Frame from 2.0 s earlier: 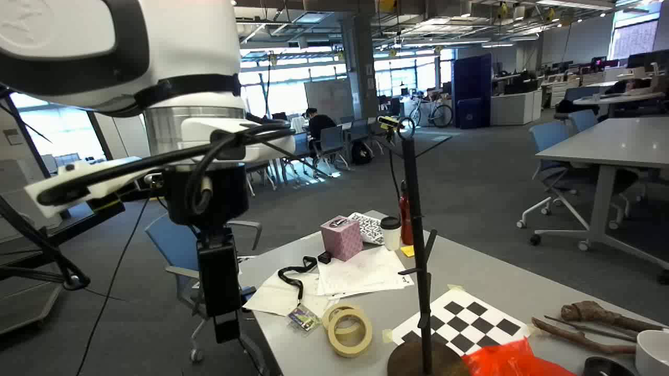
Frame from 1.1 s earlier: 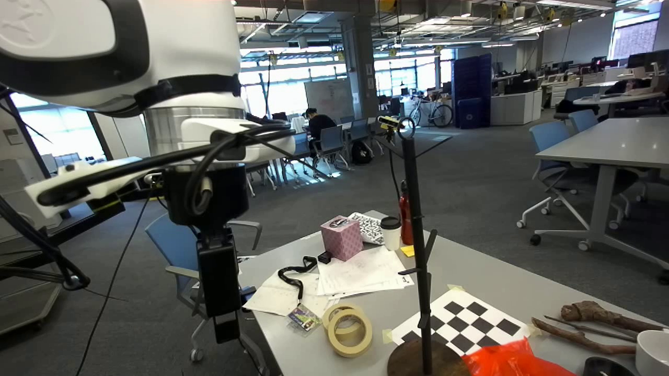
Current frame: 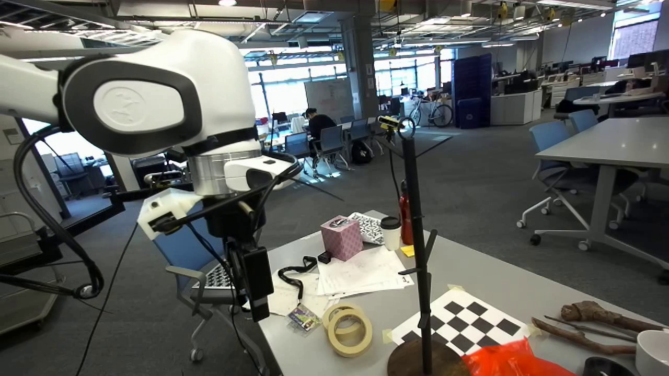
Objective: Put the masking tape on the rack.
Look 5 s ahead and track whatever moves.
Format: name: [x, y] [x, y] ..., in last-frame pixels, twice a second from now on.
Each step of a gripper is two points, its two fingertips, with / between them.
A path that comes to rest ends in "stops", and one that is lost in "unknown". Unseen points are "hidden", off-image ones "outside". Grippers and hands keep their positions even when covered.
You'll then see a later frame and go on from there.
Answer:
gripper: [261, 317]/[244, 290] [278, 292]/[256, 275] [280, 290]/[258, 275] [297, 287]/[273, 273] [315, 297]/[290, 284] [322, 300]/[297, 288] [329, 299]/[304, 287] [330, 308]/[305, 295] [332, 321]/[308, 307] [338, 320]/[314, 306] [343, 319]/[319, 304]

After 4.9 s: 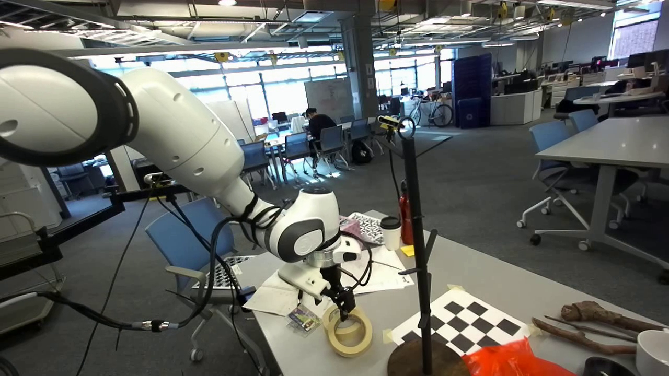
beige masking tape roll: [350, 332] [350, 332] [350, 332] [349, 329] [343, 322] [329, 299] [326, 274] [317, 253] [311, 241] stops
gripper: [343, 318]/[319, 304] [345, 326]/[321, 310] [341, 326]/[327, 316] [339, 325]/[333, 321] [335, 318]/[329, 315] [315, 297]/[309, 295] [318, 277]/[312, 278] [306, 257]/[299, 258] [301, 245]/[294, 246] [300, 247]/[293, 248] [306, 244]/[300, 245]

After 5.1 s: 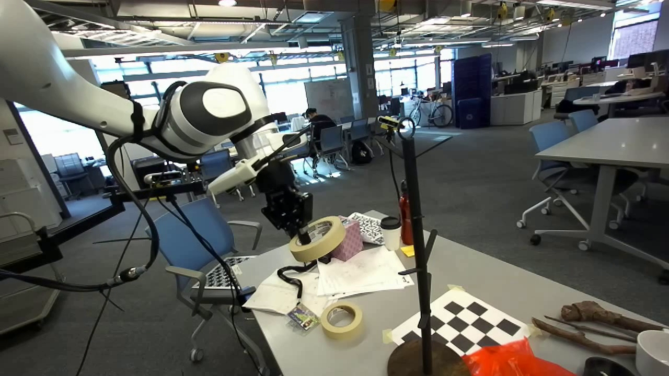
beige masking tape roll: [317, 239] [324, 226] [330, 217] [346, 209] [353, 206] [353, 211] [357, 213] [370, 217] [381, 219] [391, 221] [401, 225]
gripper: [307, 243]/[301, 244] [315, 231]/[309, 232] [321, 222]/[315, 223] [339, 212]/[333, 213] [345, 209]/[339, 210] [345, 213]/[340, 213] [346, 215]/[340, 215] [360, 220]/[354, 218] [368, 217]/[361, 215] [374, 221]/[365, 218] [383, 223]/[374, 220]

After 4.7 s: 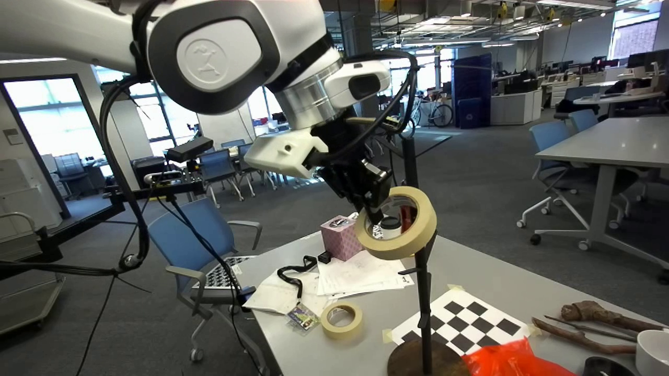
beige masking tape roll: [396, 222] [405, 226] [420, 231] [422, 236] stops
gripper: [379, 222]/[369, 219] [387, 224]/[377, 221] [396, 228]/[380, 222] [410, 225]/[370, 213] [416, 229]/[372, 215] [410, 241]/[368, 227] [387, 259]/[350, 242] [358, 259]/[326, 244] [332, 234]/[304, 225] [323, 217]/[297, 211] [322, 217]/[297, 212]

